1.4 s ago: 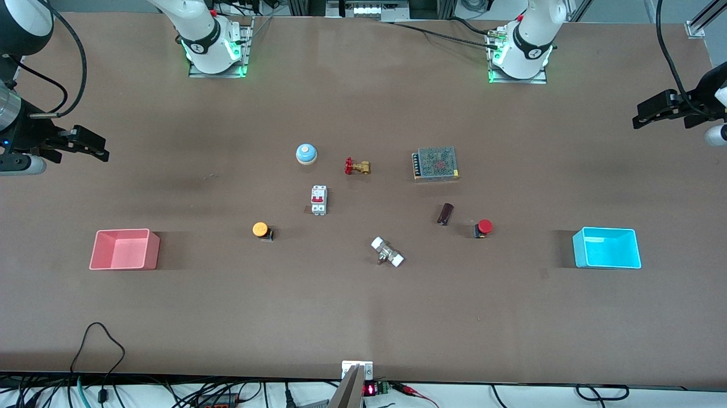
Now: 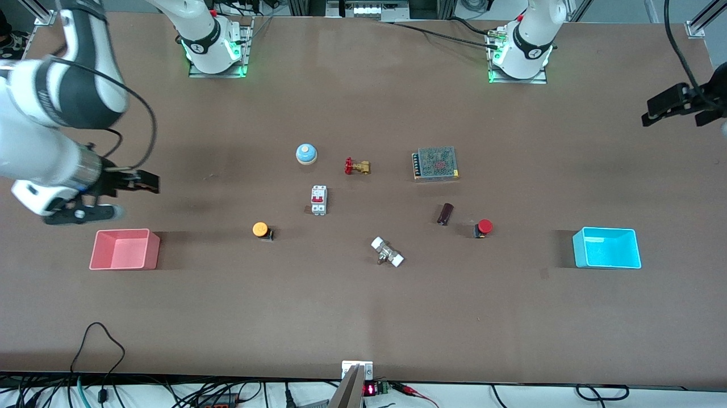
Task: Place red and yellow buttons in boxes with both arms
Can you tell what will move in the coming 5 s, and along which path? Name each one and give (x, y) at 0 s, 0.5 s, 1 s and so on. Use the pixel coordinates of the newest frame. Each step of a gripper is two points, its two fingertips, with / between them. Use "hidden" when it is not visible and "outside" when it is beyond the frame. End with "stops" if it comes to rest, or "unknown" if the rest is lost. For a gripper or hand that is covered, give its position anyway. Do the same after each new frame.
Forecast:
yellow push button: (262, 231) (262, 231) (262, 231) (262, 231) (262, 231) (262, 231) (262, 231) (262, 231) (234, 243) (171, 246) (147, 245)
robot's left gripper: (644, 122)/(693, 123) (584, 160)/(625, 164) (523, 180)/(560, 187) (495, 213)/(529, 215) (475, 221)/(506, 220) (468, 220)/(497, 218) (468, 221)/(494, 220) (471, 223)/(491, 222) (471, 227)/(489, 226) (473, 227)/(487, 226) (482, 226)/(494, 225)
robot's right gripper: (117, 194)/(155, 190) (193, 208)/(228, 205) (230, 220)/(262, 219) (248, 228)/(279, 228) (247, 228)/(277, 228) (247, 228)/(277, 228) (253, 228)/(272, 228) (256, 229)/(269, 229) (234, 244)/(248, 244) (167, 242)/(182, 243) (129, 239)/(143, 239)

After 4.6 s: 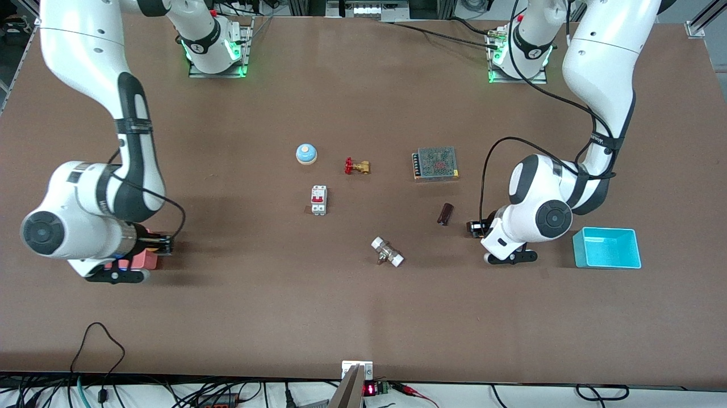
yellow push button: (156, 246) (145, 245) (134, 244) (123, 244) (123, 247) stops
robot's left gripper: (474, 227)/(486, 226) (489, 227)/(501, 226) (534, 237)/(547, 235) (574, 245)/(587, 244) (616, 242)/(630, 243) (604, 243)/(617, 243) (596, 244)/(611, 245) (596, 250)/(621, 252) (596, 256)/(629, 260) (598, 225)/(638, 227) (610, 166)/(658, 169)
robot's right gripper: (156, 242)/(171, 243) (125, 239)/(139, 238) (115, 237)/(130, 236) (119, 240)/(134, 240) (120, 245)/(134, 244) (117, 247)/(132, 246) (106, 248)/(138, 246) (103, 242)/(136, 242) (92, 223)/(128, 220) (87, 183)/(128, 181) (50, 170)/(94, 168)

